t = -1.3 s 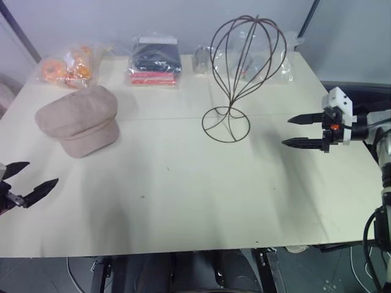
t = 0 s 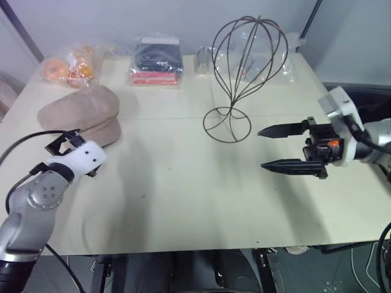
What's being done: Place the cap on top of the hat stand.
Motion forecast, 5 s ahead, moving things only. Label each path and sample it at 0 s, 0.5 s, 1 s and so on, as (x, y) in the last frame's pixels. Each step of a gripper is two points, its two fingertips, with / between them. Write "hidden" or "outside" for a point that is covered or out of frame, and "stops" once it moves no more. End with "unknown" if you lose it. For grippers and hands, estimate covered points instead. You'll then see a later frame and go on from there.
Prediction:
beige cap: (81, 120) (89, 115) (92, 112) (110, 17) (180, 38) (250, 59) (260, 63) (257, 63) (255, 63) (259, 59) (259, 55)
left gripper: (78, 140)/(100, 156) (95, 129)/(105, 141) (98, 126)/(101, 131) (101, 35)/(104, 39) (160, 50)/(160, 62) (219, 66)/(216, 85) (201, 86)/(206, 121) (163, 104)/(171, 132) (151, 96)/(161, 118) (151, 93)/(162, 116) (150, 91)/(161, 114)
right gripper: (257, 134)/(260, 165) (254, 128)/(254, 162) (255, 125)/(254, 159) (321, 77)/(309, 106) (331, 81)/(316, 107) (341, 85)/(323, 108) (316, 110)/(293, 135) (272, 109)/(250, 137) (241, 90)/(225, 116) (242, 87)/(235, 100) (250, 83)/(250, 91)

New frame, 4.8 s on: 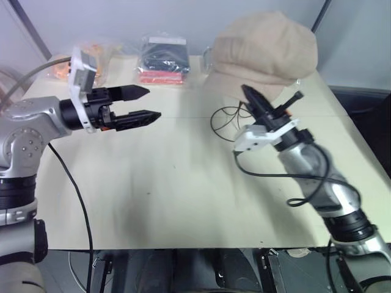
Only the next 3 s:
beige cap: (261, 57) (256, 52) (254, 53) (241, 63) (242, 61) stops
left gripper: (150, 91)/(162, 114) (148, 90)/(160, 113) (148, 85)/(160, 108) (150, 80)/(162, 102) (152, 77)/(163, 99) stops
right gripper: (242, 85)/(241, 91) (261, 80)/(264, 92) (263, 85)/(264, 103) (279, 94)/(263, 119) (267, 89)/(257, 107) (261, 84)/(257, 93) (265, 78)/(252, 107)

